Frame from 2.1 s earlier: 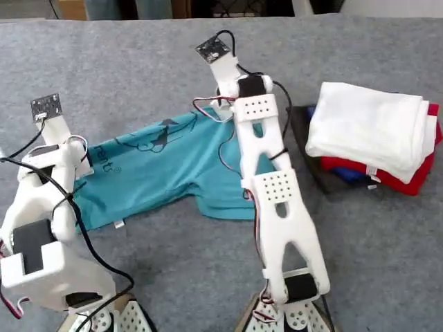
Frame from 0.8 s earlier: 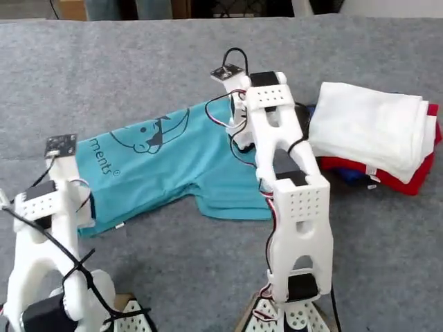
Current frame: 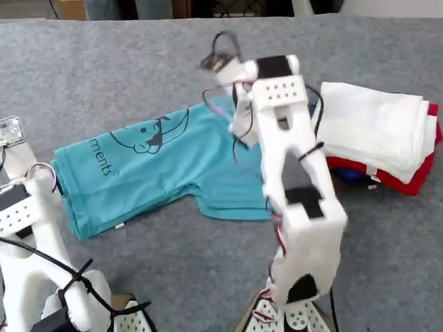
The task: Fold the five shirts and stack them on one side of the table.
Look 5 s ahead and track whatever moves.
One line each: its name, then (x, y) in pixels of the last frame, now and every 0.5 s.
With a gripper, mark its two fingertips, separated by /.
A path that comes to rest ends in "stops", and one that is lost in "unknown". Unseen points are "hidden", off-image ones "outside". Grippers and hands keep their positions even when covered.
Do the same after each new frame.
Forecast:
teal printed T-shirt: (166, 165) (166, 165) (166, 165) (165, 164) (160, 162) (154, 160) (151, 159) (151, 159) (151, 159) (149, 161) (132, 170)
left gripper: (58, 201)/(53, 204) (67, 209)/(62, 212) (70, 210)/(65, 213) (69, 209)/(65, 211) (69, 208)/(64, 211) (69, 208)/(64, 211) (69, 208)/(64, 211) (53, 178)/(39, 189) (85, 183)/(54, 202) (78, 194)/(69, 198) (56, 199)/(52, 202)
right gripper: (248, 147)/(254, 144) (248, 220)/(259, 200) (247, 230)/(256, 209) (245, 213)/(248, 205) (233, 179)/(235, 174) (219, 142)/(220, 136) (214, 126)/(216, 119) (251, 105)/(260, 93) (260, 116)/(271, 104) stops

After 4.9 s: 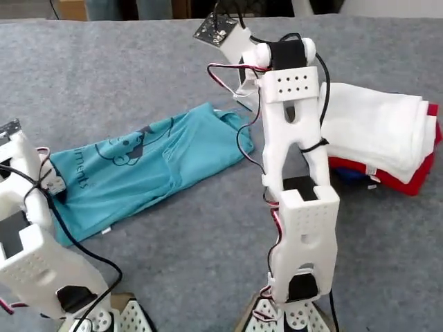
teal printed T-shirt: (136, 169) (113, 174) (143, 165) (162, 159) (164, 155) (165, 152) stops
left gripper: (65, 201)/(61, 203) (22, 192)/(18, 194) (113, 144)/(107, 146) (176, 135)/(170, 135) (189, 131)/(184, 131) (186, 113)/(170, 116) (109, 121)/(87, 126) (26, 182)/(18, 184) (33, 215)/(27, 219) (17, 228)/(11, 232) (30, 224)/(24, 228)
right gripper: (260, 116)/(269, 105) (265, 117)/(276, 108) (276, 124)/(287, 116) (277, 124)/(288, 116) (276, 123)/(288, 116) (274, 123)/(284, 115) (230, 130)/(239, 123) (168, 145)/(174, 139) (167, 154)/(172, 150) (228, 151)/(233, 148) (170, 149)/(176, 144)

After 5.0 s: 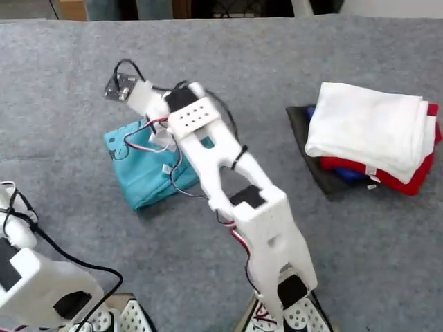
teal printed T-shirt: (164, 151) (164, 151) (164, 151) (164, 151) (164, 151) (164, 151) (164, 151) (166, 151) (171, 151) (175, 151) (177, 151)
left gripper: (30, 224)/(24, 228) (30, 224)/(24, 228) (30, 224)/(24, 228) (30, 224)/(24, 228) (30, 223)/(25, 227) (33, 190)/(27, 194) (93, 147)/(84, 150) (119, 151)/(113, 154) (122, 151)/(116, 154) (124, 150)/(119, 153) (93, 157)/(88, 160)
right gripper: (170, 149)/(176, 144) (191, 152)/(196, 147) (211, 155)/(216, 149) (227, 157)/(232, 152) (236, 158)/(241, 155) (236, 127)/(245, 119) (195, 130)/(210, 118) (213, 122)/(218, 118) (224, 129)/(230, 126) (235, 136)/(241, 133) (244, 130)/(254, 126)

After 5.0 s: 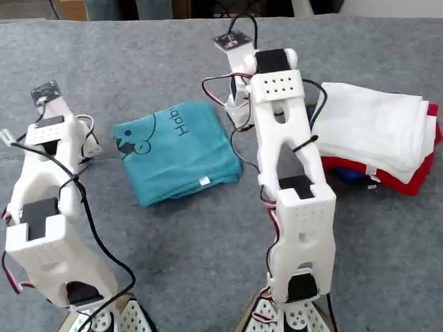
teal printed T-shirt: (177, 151) (177, 151) (171, 151) (166, 150) (165, 149) (200, 124) (281, 94) (340, 98) (376, 122) (390, 131) (390, 131)
left gripper: (93, 157)/(88, 160) (64, 160)/(58, 163) (64, 160)/(59, 163) (64, 160)/(59, 163) (64, 160)/(59, 163) (64, 160)/(59, 163) (64, 160)/(59, 163) (66, 161)/(60, 165) (68, 164)/(62, 168) (70, 173)/(65, 175) (76, 182)/(70, 184)
right gripper: (244, 130)/(254, 126) (209, 160)/(233, 148) (192, 159)/(219, 146) (179, 159)/(205, 145) (183, 155)/(197, 148) (222, 131)/(232, 127) (304, 111)/(313, 111) (364, 118)/(373, 119) (398, 137)/(407, 139) (419, 128)/(430, 133) (425, 120)/(437, 126)

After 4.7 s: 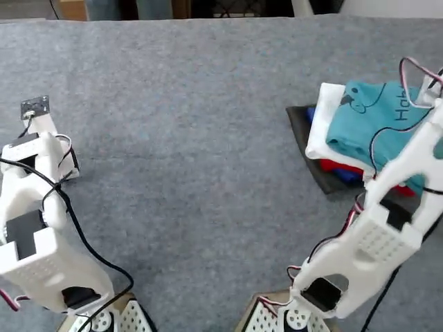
left gripper: (71, 178)/(66, 180) (80, 185)/(74, 186) (88, 192)/(81, 193) (96, 211)/(89, 213) (104, 240)/(97, 241) (107, 252)/(100, 253) (105, 255)/(99, 256) (104, 257)/(97, 258) stops
right gripper: (424, 118)/(437, 124) (426, 122)/(438, 128) (428, 127)/(439, 132) (392, 168)/(401, 173) (329, 235)/(338, 237) (305, 261)/(312, 262) stops

